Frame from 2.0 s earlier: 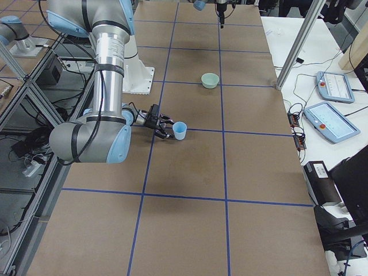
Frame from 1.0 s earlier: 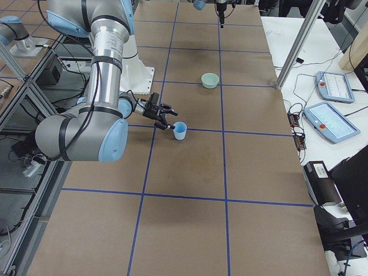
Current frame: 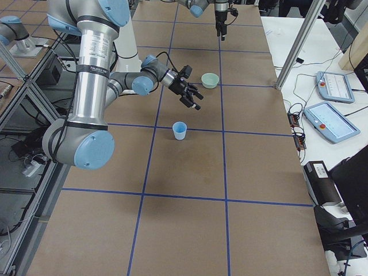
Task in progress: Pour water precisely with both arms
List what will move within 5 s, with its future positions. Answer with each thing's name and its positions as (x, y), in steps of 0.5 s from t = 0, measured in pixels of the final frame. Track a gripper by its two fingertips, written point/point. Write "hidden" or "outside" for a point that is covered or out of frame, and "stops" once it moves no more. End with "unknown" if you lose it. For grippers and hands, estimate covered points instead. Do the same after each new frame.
pale green bowl: (210, 81) (210, 81) (210, 81) (210, 81) (210, 81) (210, 81) (214, 72) (218, 62) (217, 39) (212, 32) (206, 28)
robot's left gripper: (218, 37)/(222, 41) (210, 51)/(214, 55) (206, 62)/(209, 67) (208, 70)/(211, 76) (209, 74)/(211, 78) (208, 76)/(209, 78) (210, 75)/(210, 75) (216, 55)/(216, 55) (216, 34)/(216, 35) (209, 26)/(209, 26) (204, 26)/(204, 26)
robot's right gripper: (202, 100)/(199, 110) (218, 112)/(218, 122) (229, 129)/(232, 141) (227, 148)/(233, 164) (223, 153)/(228, 170) (220, 153)/(225, 170) (219, 154)/(223, 171) (213, 156)/(215, 175) (207, 160)/(209, 179) (203, 163)/(206, 182) (203, 164)/(206, 183)

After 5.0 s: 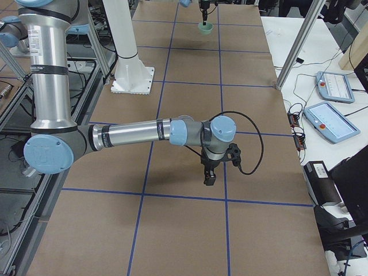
pale green bowl: (205, 28) (203, 30) (201, 33) stops
robot's left gripper: (203, 27)/(204, 27) (200, 31)/(200, 31) (199, 32)/(199, 32) (199, 31)/(200, 33) (201, 28)/(201, 32) (209, 13)/(208, 19) outside/(212, 2) outside/(211, 0) outside/(206, 1) stops
robot's right gripper: (203, 164)/(206, 183) (203, 163)/(207, 182) (205, 162)/(208, 181) (205, 162)/(208, 180) (204, 164)/(207, 182) (204, 164)/(207, 183) (206, 163)/(208, 182) (210, 159)/(212, 178) (212, 159)/(213, 178) (215, 166)/(216, 185) (220, 160)/(220, 179)

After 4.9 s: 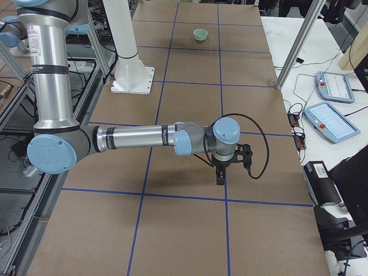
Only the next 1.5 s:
robot's right gripper: (219, 162)/(219, 181) (219, 158)/(218, 177) (215, 158)/(214, 178) (210, 159)/(210, 178)

